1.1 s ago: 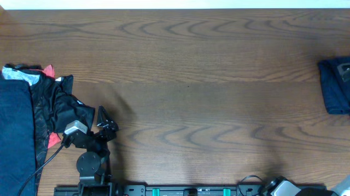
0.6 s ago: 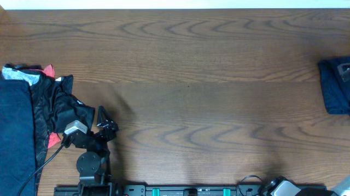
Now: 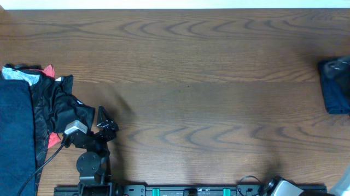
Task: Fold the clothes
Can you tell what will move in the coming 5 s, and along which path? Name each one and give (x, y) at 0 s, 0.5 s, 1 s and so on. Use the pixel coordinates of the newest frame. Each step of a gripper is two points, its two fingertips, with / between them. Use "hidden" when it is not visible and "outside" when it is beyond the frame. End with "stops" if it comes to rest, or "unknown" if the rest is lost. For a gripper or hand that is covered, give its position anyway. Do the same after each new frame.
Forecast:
robot's right gripper: (322, 63)/(343, 85) (250, 44)/(282, 49) (274, 60)/(310, 65) (271, 102)/(301, 106) (261, 108)/(287, 111) (256, 109)/(282, 111) (253, 111)/(283, 109) stops

